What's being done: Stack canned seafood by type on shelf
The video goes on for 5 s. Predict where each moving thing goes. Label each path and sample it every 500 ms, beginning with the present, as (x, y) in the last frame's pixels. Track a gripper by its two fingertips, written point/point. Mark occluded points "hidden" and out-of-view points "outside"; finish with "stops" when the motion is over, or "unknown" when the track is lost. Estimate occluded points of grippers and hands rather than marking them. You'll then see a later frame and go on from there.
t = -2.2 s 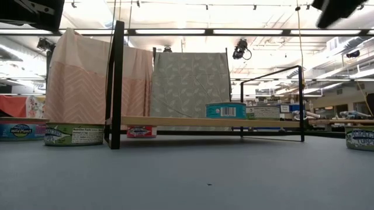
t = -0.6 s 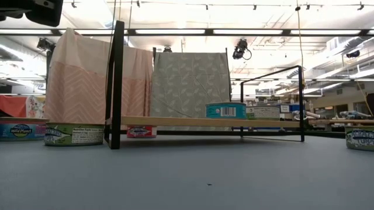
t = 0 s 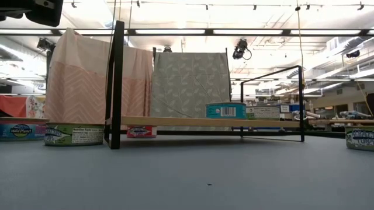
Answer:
robot's left gripper: (29, 3)/(28, 3) (29, 3)/(28, 3) (29, 3)/(28, 3) (27, 3)/(26, 3) (24, 2)/(23, 2) (25, 2)/(24, 2) (25, 2)/(24, 2) (24, 2)/(23, 2) (18, 2)/(17, 2) stops

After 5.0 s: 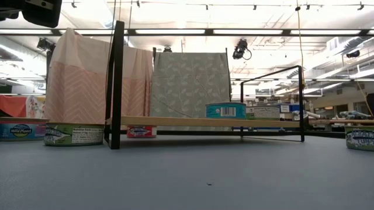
red can with barcode: hidden hidden hidden hidden hidden hidden hidden hidden hidden (336, 78) (233, 56)
robot's left gripper: (18, 2)/(17, 2) (18, 3)/(17, 2) (17, 3)/(16, 3) (18, 6)/(16, 6) (18, 13)/(17, 13) (18, 13)/(17, 13) (18, 12)/(17, 12) (18, 13)/(17, 12) (18, 12)/(17, 12) (18, 12)/(17, 12) (18, 9)/(17, 8)
robot's right gripper: outside outside outside outside outside outside outside outside outside (364, 70)/(342, 78) (247, 67)/(242, 64)

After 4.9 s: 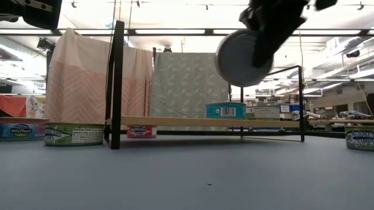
red can with barcode: (244, 58) (189, 50) (184, 86) (183, 94) (181, 94) (180, 94) (180, 96) (176, 102) (172, 109) stops
robot's right gripper: (256, 67)/(250, 65) (198, 64)/(197, 60) (193, 106)/(192, 97) (194, 107)/(192, 97) (190, 108)/(188, 97) (191, 113)/(189, 100) (192, 115)/(192, 102) (192, 108)/(193, 97) (185, 100)/(189, 91) (173, 89)/(175, 87) (174, 91)/(175, 91)

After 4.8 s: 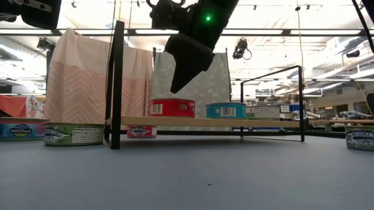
robot's left gripper: (13, 8)/(12, 8) (13, 9)/(12, 9) (13, 9)/(12, 9) (13, 8)/(12, 7) (13, 8)/(12, 8) (13, 8)/(12, 8) (13, 8)/(12, 8) (13, 10)/(12, 10) (13, 10)/(12, 9) (22, 6)/(21, 6) outside
robot's right gripper: (174, 90)/(174, 90) (174, 93)/(174, 93) (177, 95)/(177, 95) (179, 97)/(179, 97) (184, 103)/(184, 103) (187, 103)/(187, 103) (174, 74)/(174, 74) (158, 64)/(158, 64) (145, 35)/(145, 35) (146, 20)/(146, 20) outside

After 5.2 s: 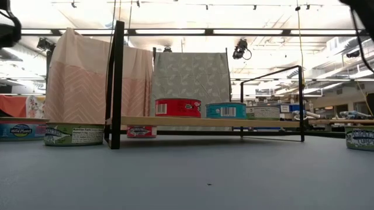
robot's left gripper: outside outside outside outside (115, 4)/(115, 4) (99, 19)/(99, 19) (102, 24)/(102, 24) (99, 20)/(99, 19) (99, 10)/(99, 10) (98, 1)/(98, 0) (106, 8)/(106, 8)
robot's right gripper: outside outside outside outside outside outside outside outside outside (153, 28)/(153, 28) (161, 46)/(161, 47)

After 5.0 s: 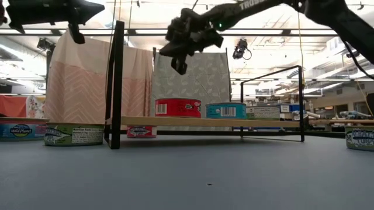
robot's left gripper: (106, 8)/(106, 8) (122, 37)/(122, 37) (127, 52)/(128, 52) (135, 62)/(135, 62) (139, 75)/(139, 75) (145, 92)/(145, 92) (155, 101)/(155, 101) (147, 118)/(147, 118) (145, 124)/(145, 124) (143, 128)/(143, 128) (142, 130)/(142, 129)
robot's right gripper: (161, 46)/(161, 47) (175, 33)/(175, 33) outside outside outside outside outside outside outside outside outside

